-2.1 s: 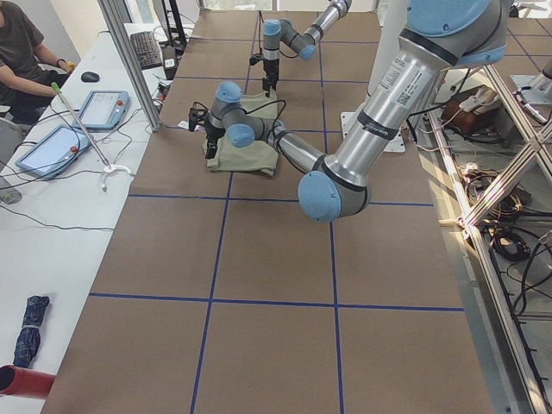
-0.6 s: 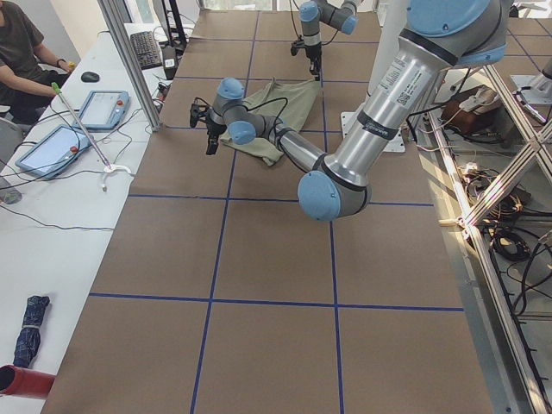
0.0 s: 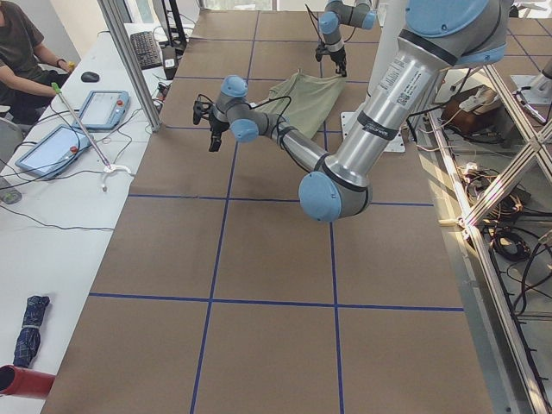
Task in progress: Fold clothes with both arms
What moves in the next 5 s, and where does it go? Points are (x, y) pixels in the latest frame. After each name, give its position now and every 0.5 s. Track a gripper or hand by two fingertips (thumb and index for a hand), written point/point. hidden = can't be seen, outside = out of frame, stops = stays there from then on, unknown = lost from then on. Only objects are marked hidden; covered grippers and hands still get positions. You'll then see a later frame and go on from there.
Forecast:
olive green shirt: (298, 105) (301, 105) (303, 105) (303, 105) (303, 105) (303, 105) (301, 106) (296, 107) (285, 114) (273, 118) (263, 122)
hand on the left: (59, 90)/(62, 95) (59, 90)/(62, 95) (59, 90)/(62, 95) (59, 90)/(62, 95) (59, 90)/(62, 95) (59, 90)/(62, 95) (45, 69)/(48, 71) (12, 21)/(16, 17) (5, 10)/(9, 4) stops
robot's left gripper: (211, 151)/(212, 133) (220, 148)/(222, 130) (259, 142)/(257, 123) (306, 138)/(298, 122) (314, 143)/(304, 129) (312, 144)/(302, 131) (306, 142)/(304, 140) (289, 140)/(289, 139) (255, 136)/(254, 135) (221, 143)/(220, 142) (204, 135)/(204, 133)
robot's right gripper: (345, 77)/(345, 77) (348, 75)/(349, 72) (325, 78)/(332, 66) (300, 68)/(308, 59) (288, 66)/(296, 59) (286, 67)/(294, 59) stops

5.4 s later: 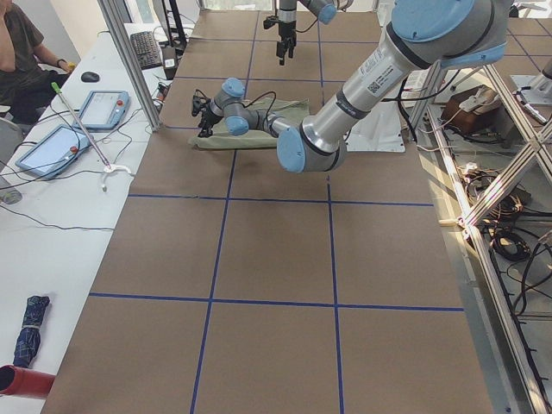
hand on the left: (5, 10)/(9, 4) (5, 10)/(9, 4) (24, 39)/(28, 36) (46, 70)/(49, 73) (59, 90)/(62, 95) stops
robot's left gripper: (200, 137)/(200, 128) (193, 143)/(195, 126) (214, 144)/(216, 127) (231, 129)/(234, 111) (233, 127)/(236, 109) (233, 126)/(236, 107) (234, 126)/(237, 107) (234, 125)/(237, 107) (234, 122)/(238, 103) (236, 111)/(241, 92) (237, 110)/(241, 91)
robot's right gripper: (282, 66)/(290, 59) (277, 71)/(283, 64) (277, 86)/(280, 76) (286, 101)/(286, 89) (297, 108)/(294, 96) (296, 106)/(293, 94) (298, 97)/(296, 85) (293, 90)/(291, 78) (283, 99)/(281, 88) (280, 106)/(277, 94) (276, 109)/(274, 97)

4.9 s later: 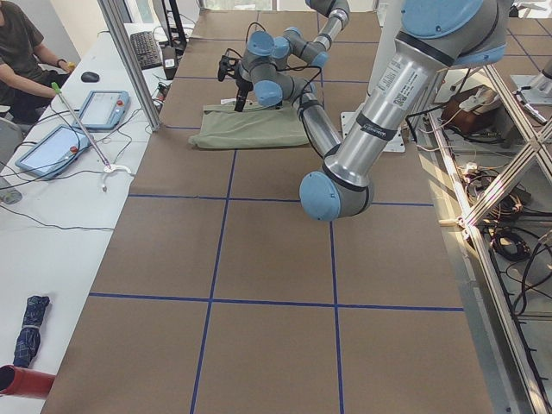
hand on the right: (71, 66)/(72, 71) (71, 66)/(72, 71) (71, 66)/(72, 71) (65, 60)/(68, 64) (53, 49)/(58, 49) (37, 36)/(40, 35) (22, 25)/(24, 22) (22, 24)/(24, 21) (22, 23)/(24, 20) (23, 22)/(25, 20) (28, 28)/(31, 25)
robot's left gripper: (237, 110)/(241, 91) (237, 108)/(242, 88) (238, 106)/(242, 86) (237, 103)/(242, 83) (237, 103)/(241, 84) (236, 104)/(240, 85) (235, 104)/(240, 85) (235, 104)/(239, 85) (234, 104)/(239, 85) (234, 105)/(239, 85) (251, 114)/(252, 95)
robot's right gripper: (277, 109)/(275, 97) (273, 107)/(271, 95) (269, 104)/(267, 91) (266, 100)/(264, 88) (256, 102)/(253, 89) (243, 108)/(242, 95) (240, 107)/(238, 94) (239, 106)/(237, 93) (236, 100)/(233, 87) (232, 96)/(230, 83) (240, 88)/(238, 77)

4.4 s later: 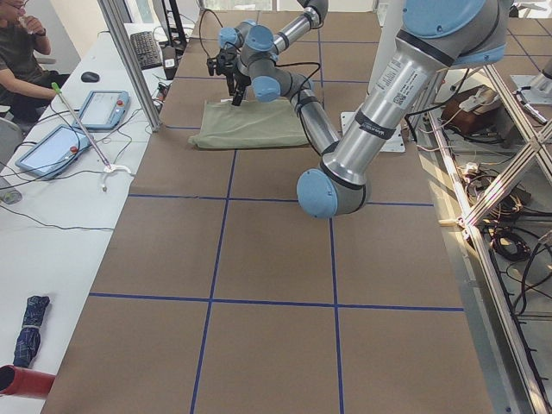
hand on the right: (22, 22)/(24, 19) (28, 27)/(30, 24) (43, 42)/(47, 41) (56, 54)/(60, 54) (63, 61)/(67, 63) (69, 66)/(72, 70) stops
robot's left gripper: (234, 105)/(239, 85) (247, 112)/(250, 93) (281, 126)/(276, 108) (306, 139)/(298, 123) (316, 144)/(307, 130) (312, 145)/(305, 131) (308, 145)/(302, 133) (306, 142)/(303, 137) (305, 139)/(305, 138) stops
robot's right gripper: (232, 96)/(230, 83) (239, 89)/(237, 78) (258, 76)/(256, 67) (264, 74)/(263, 65) (264, 75)/(264, 66) (265, 75)/(264, 67) (265, 76)/(264, 67) (265, 76)/(264, 68) (267, 78)/(267, 70) (282, 91)/(286, 82) (296, 99)/(305, 91)

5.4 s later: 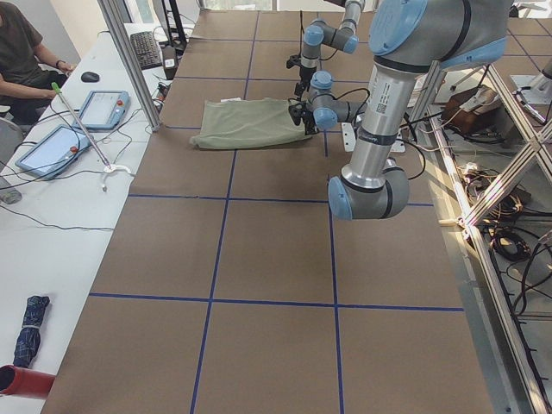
olive green shirt: (254, 123) (254, 123) (254, 123) (254, 123) (254, 123) (254, 123) (255, 123) (260, 125) (266, 128) (264, 129) (259, 129)
robot's left gripper: (306, 134)/(306, 134) (306, 134)/(306, 133) (306, 133)/(306, 132) (306, 133)/(306, 132) (306, 133)/(306, 132) (306, 133)/(306, 132) (308, 129)/(308, 128) (320, 120)/(320, 119) (325, 115)/(324, 115) (298, 113)/(298, 112) (262, 121)/(261, 120)
robot's right gripper: (299, 102)/(308, 94) (298, 107)/(307, 99) (298, 108)/(307, 99) (298, 108)/(307, 100) (301, 107)/(303, 104) (299, 104)/(300, 104) (301, 100)/(301, 100) (316, 94)/(317, 94) (319, 91)/(320, 91) (290, 86)/(290, 85) (261, 87)/(262, 87)

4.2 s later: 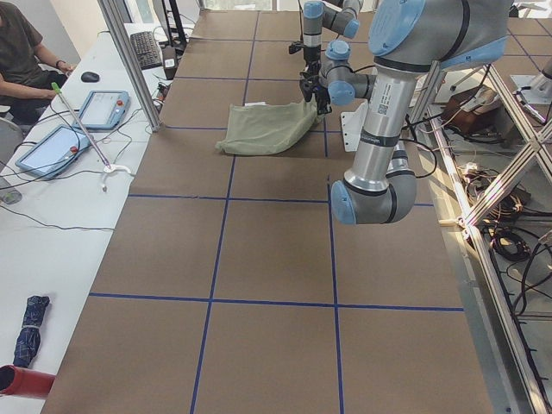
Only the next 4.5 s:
olive green shirt: (268, 129) (262, 129) (257, 129) (253, 129) stops
hand on the left: (58, 91)/(62, 95) (58, 91)/(62, 95) (58, 91)/(62, 95) (44, 71)/(47, 73) (16, 32)/(18, 28) (3, 15)/(4, 8) (3, 15)/(4, 8) (5, 13)/(6, 7) (6, 12)/(8, 6) (12, 14)/(16, 8)
robot's left gripper: (318, 115)/(318, 114) (286, 114)/(285, 113) (251, 124)/(251, 123) (223, 132)/(222, 128) (206, 146)/(203, 129) (199, 153)/(198, 135) (190, 166)/(192, 146) stops
robot's right gripper: (311, 89)/(311, 89) (278, 84)/(279, 84) (254, 91)/(254, 91) (236, 100)/(237, 100) (223, 97)/(235, 94) (236, 102)/(247, 98) (269, 120)/(273, 109) (279, 125)/(279, 115) (278, 122)/(278, 120) (269, 110)/(268, 110)

